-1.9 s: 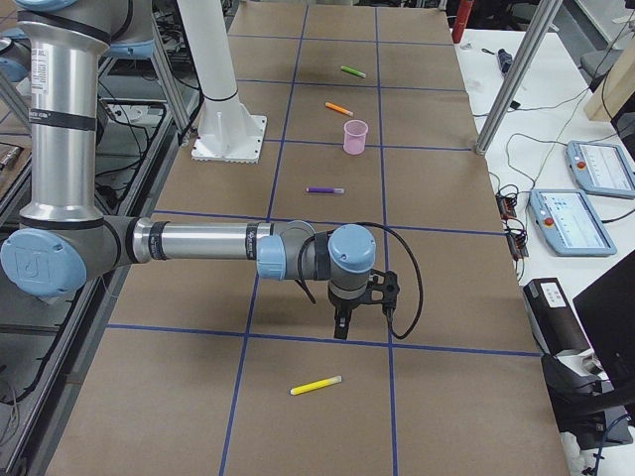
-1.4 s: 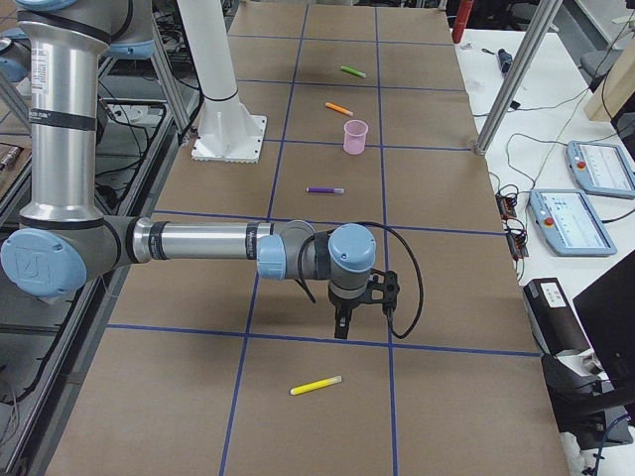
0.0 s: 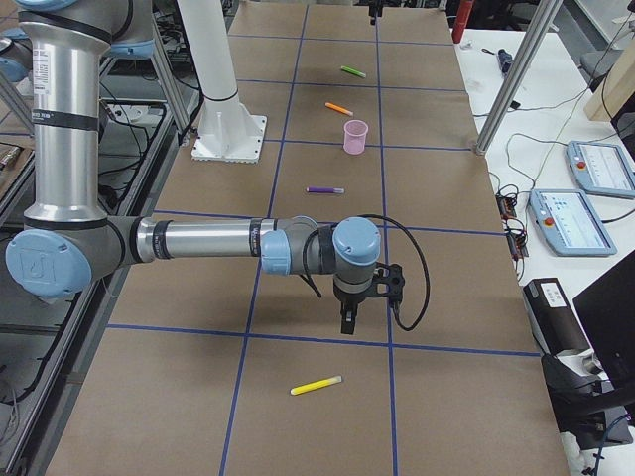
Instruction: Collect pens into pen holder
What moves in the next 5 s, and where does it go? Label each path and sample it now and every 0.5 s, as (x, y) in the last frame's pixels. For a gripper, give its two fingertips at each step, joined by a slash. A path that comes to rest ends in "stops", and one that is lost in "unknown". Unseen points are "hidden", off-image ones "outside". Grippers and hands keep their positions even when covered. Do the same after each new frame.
green pen: (353, 71) (353, 71) (353, 71) (353, 71) (353, 71) (353, 71) (353, 71) (353, 71) (355, 68) (361, 59) (376, 46)
robot's left gripper: (380, 20)/(374, 27) (373, 44)/(364, 52) (365, 56)/(357, 65) (363, 67)/(355, 76) (362, 70)/(356, 77) (361, 72)/(357, 77) (360, 72)/(357, 77) (360, 74)/(357, 76) (359, 73)/(358, 75) (365, 64)/(363, 66) (383, 47)/(382, 49)

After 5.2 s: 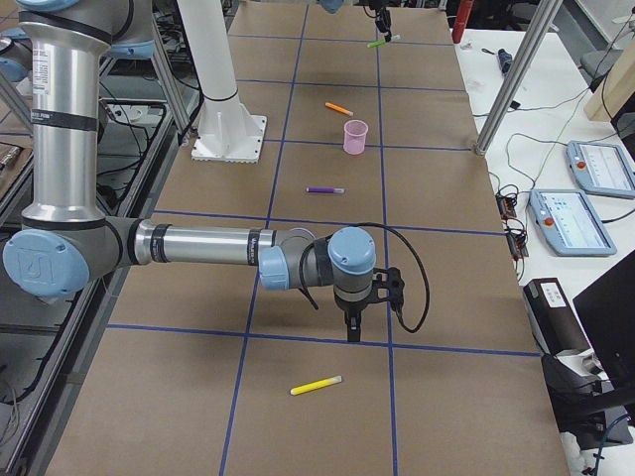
green pen: (383, 41) (381, 55) (378, 69) (376, 83) (373, 98) (370, 112) (366, 122) (362, 127) (359, 132) stops
robot's left gripper: (390, 43)/(389, 44) (398, 40)/(397, 40) (388, 62)/(387, 62) (384, 81)/(382, 81) (383, 97)/(381, 97) (378, 114)/(376, 114) (373, 122)/(372, 122) (372, 123)/(369, 124) (373, 117)/(365, 120) (376, 112)/(367, 115) (382, 100)/(374, 102)
robot's right gripper: (352, 299)/(353, 334) (359, 301)/(365, 335) (350, 324)/(360, 358) (341, 338)/(350, 372) (340, 343)/(348, 377) (339, 345)/(347, 379) (340, 346)/(348, 380) (338, 347)/(346, 382) (335, 350)/(343, 385) (330, 361)/(339, 395) (328, 364)/(337, 398)

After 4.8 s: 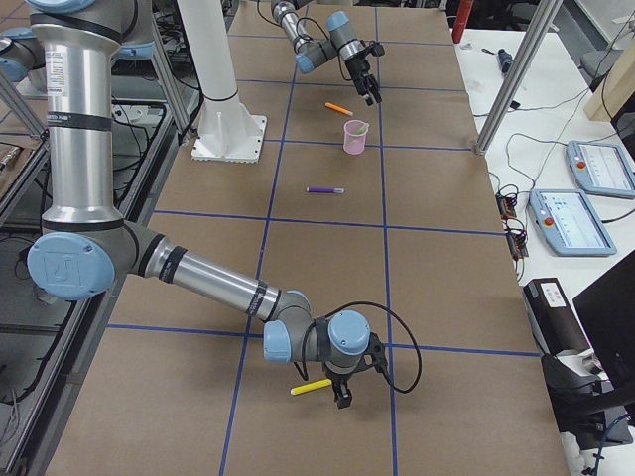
yellow pen: (316, 385) (316, 385) (316, 385) (316, 385) (316, 385) (317, 384) (323, 374) (330, 364) (349, 334) (370, 302) (391, 271)
robot's left gripper: (380, 105)/(372, 107) (382, 98)/(374, 101) (383, 97)/(375, 100) (383, 97)/(375, 100) (383, 97)/(375, 100) (383, 97)/(375, 100) (382, 97)/(375, 100) (386, 85)/(380, 90) (380, 81)/(373, 87) (365, 91)/(357, 99) (353, 100)/(343, 108)
robot's right gripper: (329, 364)/(338, 398) (327, 363)/(337, 396) (325, 366)/(334, 396) (323, 371)/(330, 396) (324, 374)/(329, 394) (325, 378)/(328, 389) (328, 378)/(330, 384) (337, 360)/(339, 366) (360, 333)/(362, 339) (387, 290)/(390, 296) (402, 257)/(405, 263)

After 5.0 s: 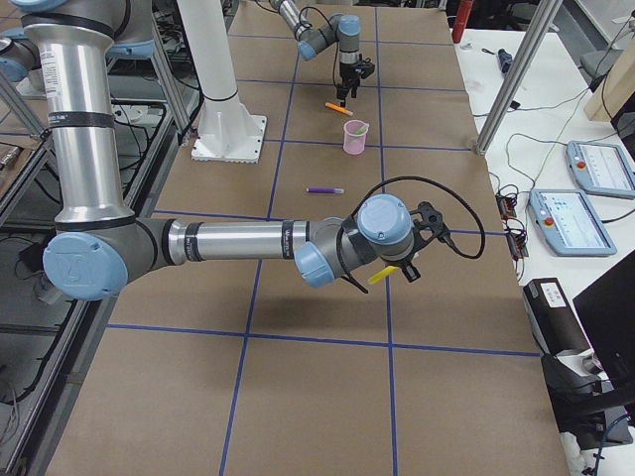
orange pen: (339, 109) (339, 109) (339, 109) (339, 109) (339, 109) (338, 109) (343, 102) (350, 93) (359, 83) (372, 70) (376, 66)
yellow pen: (393, 268) (401, 245) (405, 226) (408, 208) (411, 191) (410, 186) (404, 165) (397, 141) (386, 121) (371, 115) (366, 116)
robot's left gripper: (353, 101)/(342, 109) (347, 104)/(338, 112) (347, 106)/(338, 113) (347, 107)/(339, 114) (347, 110)/(341, 116) (345, 113)/(342, 115) (348, 109)/(346, 110) (357, 96)/(355, 97) (369, 83)/(367, 85) (381, 70)/(379, 72) (384, 67)/(383, 69)
robot's right gripper: (403, 255)/(406, 260) (410, 231)/(414, 237) (419, 215)/(423, 221) (424, 190)/(427, 196) (419, 182)/(422, 187) (417, 178)/(420, 183) (414, 166)/(416, 171) (403, 135)/(406, 140) (390, 111)/(392, 115) (373, 105)/(375, 109) (370, 108)/(372, 111)

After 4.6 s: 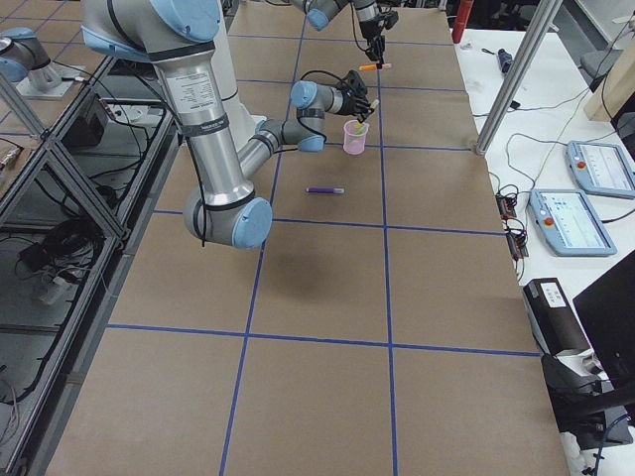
orange pen: (375, 66) (376, 66) (377, 65) (382, 61) (389, 54) (396, 47) (392, 50) (380, 63) (374, 73) (373, 81) (372, 88)
robot's left gripper: (382, 68)/(381, 70) (384, 67)/(383, 69) (385, 66)/(384, 68) (387, 65)/(385, 67) (399, 54)/(397, 56) (407, 44)/(405, 45) (407, 40)/(406, 41) (390, 58)/(389, 58) (379, 69)/(377, 68) (377, 78)/(375, 77) (380, 85)/(378, 85)
robot's right gripper: (371, 108)/(373, 111) (370, 107)/(372, 110) (367, 114)/(369, 117) (363, 112)/(369, 122) (359, 106)/(369, 123) (366, 121)/(370, 141) (373, 139)/(372, 159) (372, 160)/(371, 180) (359, 171)/(358, 190) (347, 171)/(347, 190) (344, 177)/(344, 195)

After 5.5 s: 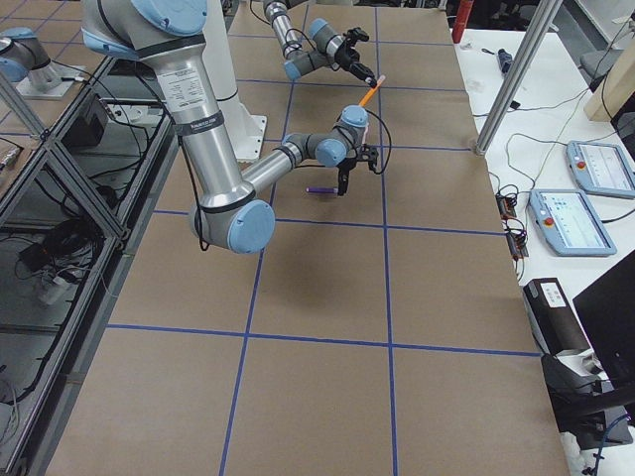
purple pen: (325, 190) (325, 190) (325, 190) (325, 190) (325, 190) (326, 189) (330, 185) (341, 177) (349, 170) (355, 165) (357, 160)
robot's left gripper: (379, 88)/(377, 88) (379, 89)/(377, 89) (378, 90)/(376, 90) (378, 90)/(376, 90) (378, 91)/(376, 90) (378, 91)/(376, 91) (378, 91)/(376, 91) (378, 95)/(376, 95) (377, 103)/(375, 103) (372, 113)/(371, 113) (372, 116)/(370, 117)
robot's right gripper: (341, 177)/(340, 195) (338, 176)/(336, 194) (335, 181)/(333, 197) (334, 183)/(333, 197) (333, 186)/(332, 198) (331, 188)/(330, 195) (333, 186)/(333, 190) (347, 178)/(346, 181) (356, 167)/(356, 171) (360, 164)/(360, 167) (362, 159)/(362, 163)

